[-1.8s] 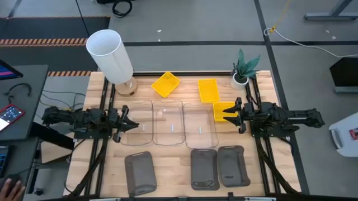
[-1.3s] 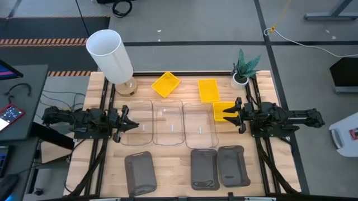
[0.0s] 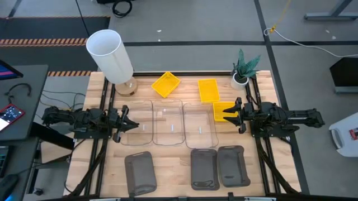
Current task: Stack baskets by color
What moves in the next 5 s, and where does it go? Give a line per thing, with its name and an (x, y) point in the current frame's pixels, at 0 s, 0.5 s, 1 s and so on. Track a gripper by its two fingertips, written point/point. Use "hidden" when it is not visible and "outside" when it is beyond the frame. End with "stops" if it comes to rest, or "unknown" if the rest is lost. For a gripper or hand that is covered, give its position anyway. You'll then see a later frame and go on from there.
robot's right gripper: (223, 117)/(223, 111) (223, 117)/(223, 111) (224, 113)/(224, 106) (232, 107)/(230, 102) (230, 111)/(227, 106) (222, 115)/(220, 111) (210, 124)/(209, 119) (199, 136)/(198, 130) (193, 155)/(193, 148) (198, 164)/(199, 158) (201, 171)/(203, 166)

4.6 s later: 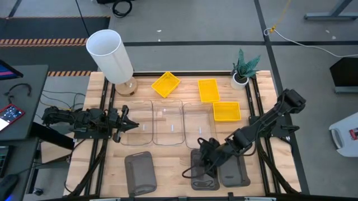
robot's right gripper: (200, 166)/(201, 161) (201, 172)/(203, 167) (198, 183)/(200, 178) (200, 194)/(202, 188) (208, 195)/(210, 189) (207, 192)/(208, 185) stops

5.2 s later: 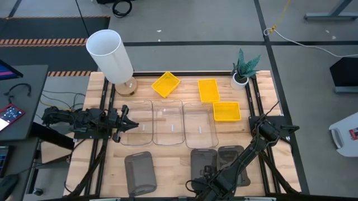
dark gray basket: (205, 169) (205, 169) (205, 169) (205, 169) (205, 169) (204, 169) (204, 169) (204, 168) (204, 168) (206, 167) (212, 165)
robot's right gripper: (206, 194)/(206, 187) (205, 193)/(206, 186) (205, 193)/(206, 186) (205, 193)/(206, 186) (205, 193)/(205, 186) (205, 193)/(205, 186) (207, 190)/(207, 187) (207, 189)/(207, 189) (207, 189)/(207, 189) (210, 191)/(210, 191) (217, 187)/(217, 186)

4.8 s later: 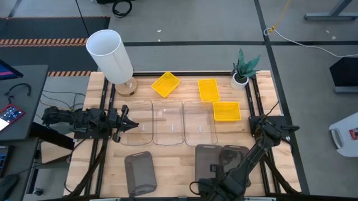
dark gray basket: (209, 166) (218, 163) (229, 161) (241, 167) (246, 165) (249, 162) (244, 167) (236, 170) (226, 166) stops
dark gray basket: (235, 166) (240, 166) (242, 166) (242, 166) (242, 166) (242, 166) (241, 167) (235, 170) (226, 166) stops
robot's right gripper: (212, 190)/(212, 189) (220, 186)/(220, 186) (228, 186)/(228, 185) (240, 191)/(240, 191) (246, 184)/(246, 184) (244, 183)/(244, 183) (242, 192)/(242, 191) (232, 192)/(232, 192) (220, 186)/(221, 182) (218, 187)/(221, 177) (220, 187)/(223, 176)

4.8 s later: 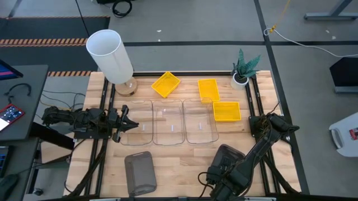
robot's left gripper: (138, 125)/(138, 126) (138, 125)/(138, 126) (138, 125)/(138, 126) (138, 125)/(138, 126) (138, 125)/(138, 126) (137, 124)/(137, 125) (137, 123)/(136, 124) (134, 122)/(134, 122) (134, 121)/(134, 122) (135, 119)/(134, 119) (135, 115)/(135, 116)
robot's right gripper: (220, 187)/(222, 176) (221, 186)/(224, 175) (193, 188)/(194, 176) (179, 183)/(178, 171) (174, 182)/(173, 170) (174, 166)/(172, 155) (180, 152)/(179, 142) (192, 141)/(192, 131) (195, 138)/(195, 129) (194, 143)/(194, 135) (196, 146)/(196, 139)

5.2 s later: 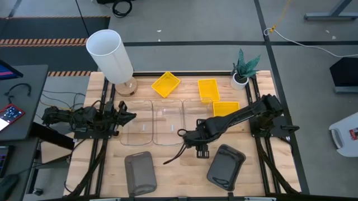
clear plastic basket: (201, 121) (201, 121) (201, 121) (201, 121) (199, 119) (193, 114) (187, 110) (179, 111) (171, 116) (182, 115) (187, 117)
clear plastic basket: (168, 122) (168, 122) (168, 122) (168, 122) (168, 122) (168, 122) (168, 122) (168, 122) (168, 122) (180, 120) (187, 119)
robot's right gripper: (199, 147)/(199, 139) (200, 147)/(200, 139) (201, 147)/(200, 141) (201, 145)/(201, 145) (201, 144)/(201, 143) (201, 135)/(201, 135) (191, 135)/(191, 135) (175, 135)/(175, 135) (172, 141)/(172, 141) (183, 140)/(183, 139) (185, 140)/(185, 138)

